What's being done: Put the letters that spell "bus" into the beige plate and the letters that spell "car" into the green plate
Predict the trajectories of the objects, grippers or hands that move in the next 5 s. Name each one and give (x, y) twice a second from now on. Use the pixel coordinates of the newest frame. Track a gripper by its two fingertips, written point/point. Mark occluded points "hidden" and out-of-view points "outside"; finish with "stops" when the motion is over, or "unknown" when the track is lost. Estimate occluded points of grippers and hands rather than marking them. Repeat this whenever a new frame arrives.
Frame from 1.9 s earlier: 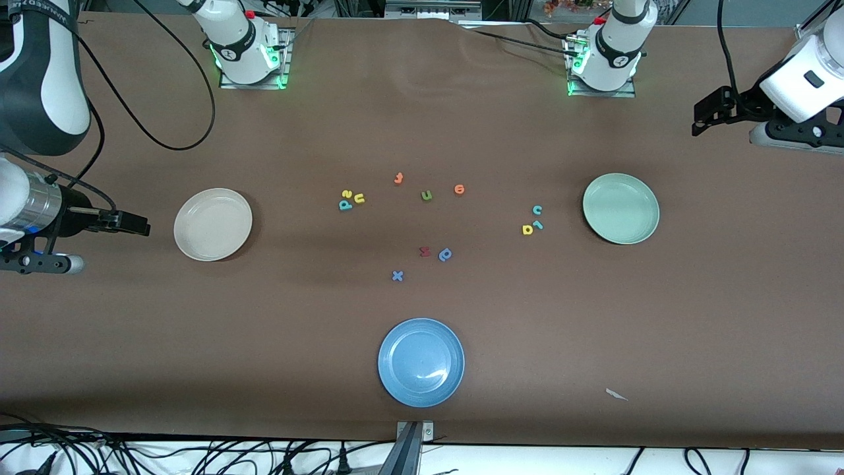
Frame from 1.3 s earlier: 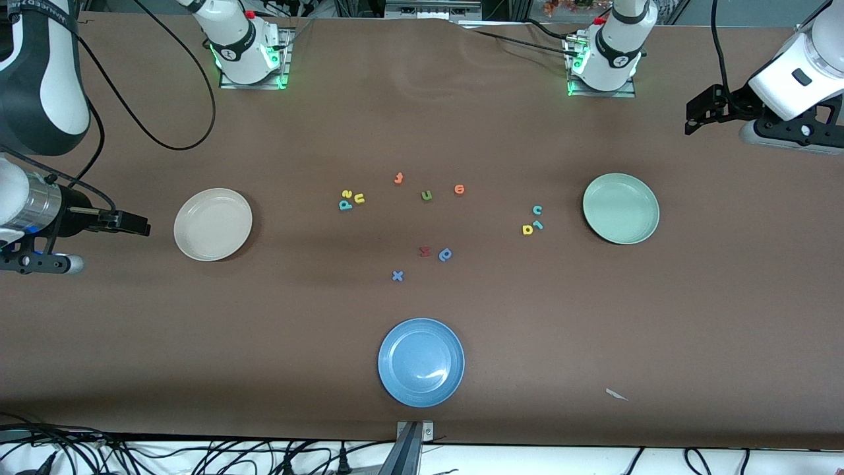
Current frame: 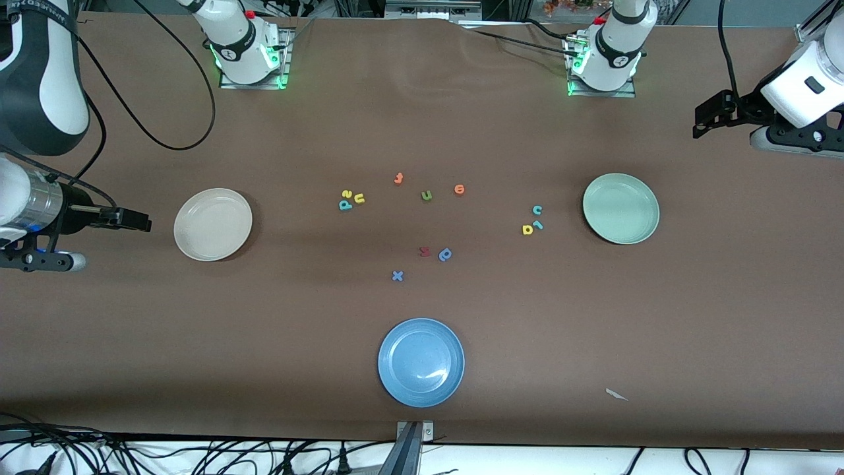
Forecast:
robot's left gripper: (695, 133)/(746, 139) (696, 134)/(747, 140) (697, 134)/(748, 140) (697, 134)/(748, 140) (697, 134)/(748, 140) (697, 134)/(748, 140) (696, 134)/(747, 140) (686, 144)/(736, 151) (674, 173)/(716, 180) (585, 201)/(623, 207) (561, 207)/(596, 214)
robot's right gripper: (104, 223)/(149, 227) (104, 223)/(149, 227) (104, 223)/(149, 227) (104, 223)/(149, 227) (104, 223)/(149, 227) (104, 223)/(149, 227) (110, 222)/(154, 228) (180, 216)/(222, 228) (259, 218)/(295, 233) (311, 204)/(340, 219) (325, 196)/(350, 208)

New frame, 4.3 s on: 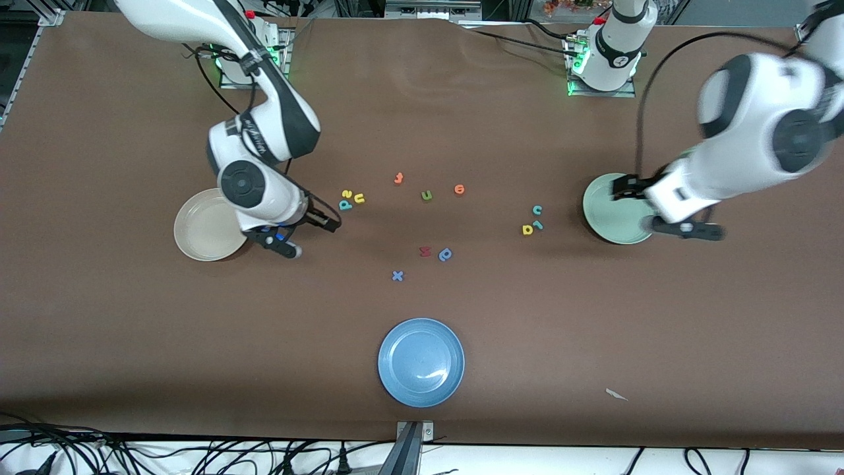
robot's left gripper: (613, 195)/(653, 202) (565, 207)/(601, 213) (551, 211)/(585, 219) (530, 202)/(561, 212) (516, 188)/(546, 197) (521, 191)/(550, 201) (524, 200)/(552, 209) (523, 203)/(549, 212) (526, 206)/(545, 212) (532, 207)/(542, 210) (547, 207)/(555, 209)
robot's right gripper: (299, 207)/(330, 223) (322, 197)/(348, 210) (331, 199)/(356, 210) (333, 200)/(357, 211) (336, 202)/(355, 210) (341, 204)/(353, 209) (341, 204)/(352, 209) (282, 212)/(295, 217) (199, 221)/(214, 222) (188, 216)/(201, 216) (173, 220)/(208, 220)

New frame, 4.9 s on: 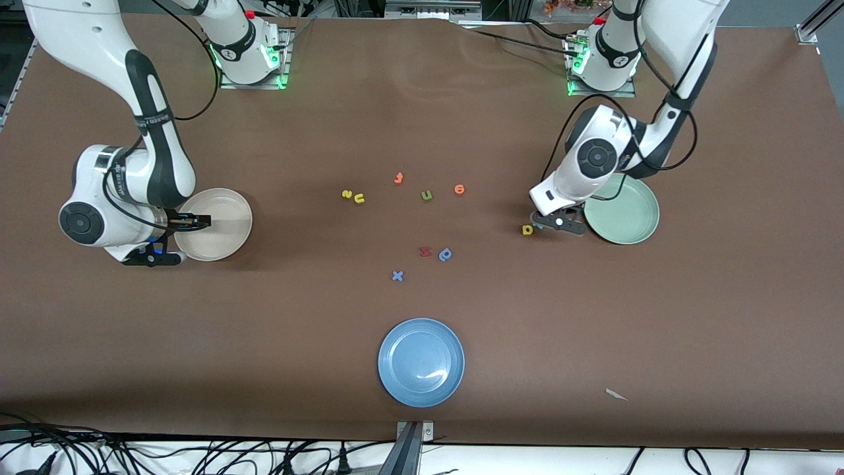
robot's left gripper: (542, 206)/(550, 209) (590, 209)/(599, 211) (600, 203)/(622, 211) (570, 209)/(593, 218) (533, 211)/(555, 221) (523, 211)/(545, 223) (527, 212)/(546, 224) (530, 214)/(545, 224) stops
robot's right gripper: (175, 220)/(207, 220) (231, 202)/(267, 209) (310, 192)/(344, 198) (340, 202)/(372, 201) (346, 201)/(370, 198) (350, 200)/(372, 198) (353, 200)/(374, 197) (356, 200)/(372, 198) (357, 201)/(369, 199) (358, 201)/(368, 199) (333, 202)/(343, 201)

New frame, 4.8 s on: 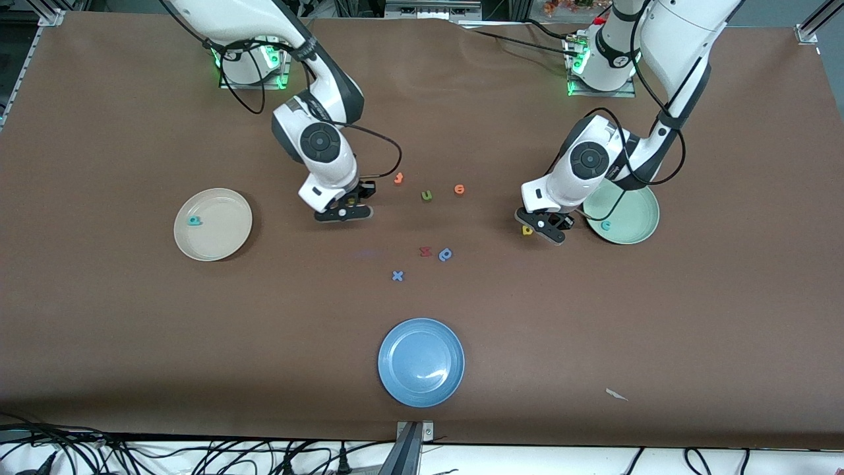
robot's left gripper: (532, 216)/(543, 224) (533, 220)/(541, 226) (533, 220)/(542, 226) (529, 217)/(546, 228) (531, 218)/(543, 227) (532, 220)/(541, 226) (535, 223)/(544, 229) (573, 232)/(582, 238) (611, 208)/(620, 215) (603, 198)/(627, 214) (544, 202)/(566, 214)
robot's right gripper: (349, 200)/(358, 199) (276, 212)/(287, 212) (206, 225)/(218, 224) (203, 223)/(221, 221) (212, 216)/(250, 216) (289, 188)/(324, 197) (320, 189)/(351, 197) (330, 189)/(358, 196) (337, 190)/(358, 195) stops

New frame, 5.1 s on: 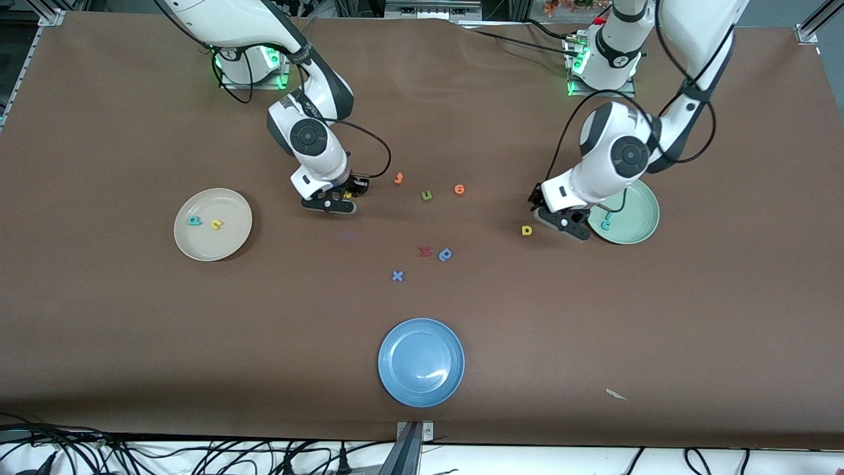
yellow letter s: (347, 194) (347, 194) (347, 194) (347, 194) hidden hidden hidden (239, 214) stops
robot's left gripper: (534, 206)/(555, 218) (512, 216)/(533, 228) (515, 220)/(530, 228) (519, 223)/(528, 228) (525, 228)/(527, 229) (529, 226)/(536, 230) (508, 216)/(529, 228) (506, 218)/(524, 229) (515, 225)/(524, 231) (527, 226)/(536, 231) (602, 220)/(611, 226)
robot's right gripper: (343, 192)/(356, 194) (341, 194)/(354, 195) (342, 195)/(352, 196) (342, 195)/(352, 196) (303, 198)/(313, 200) (233, 212)/(245, 213) (211, 207)/(222, 208) (196, 209)/(229, 211) (151, 215)/(192, 219) (115, 212)/(159, 218) (119, 214)/(164, 218)

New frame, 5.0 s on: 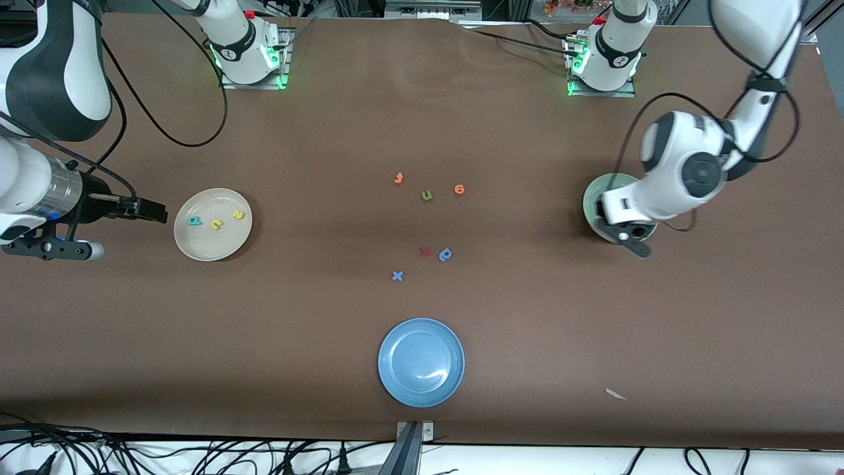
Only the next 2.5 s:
robot's left gripper: (600, 221)/(609, 227) (633, 205)/(643, 213) (629, 199)/(658, 221) (635, 188)/(675, 209) (698, 117)/(753, 130) (706, 120)/(756, 133)
robot's right gripper: (119, 214)/(165, 218) (108, 221)/(156, 222) (98, 216)/(146, 216) (105, 208)/(153, 207) stops

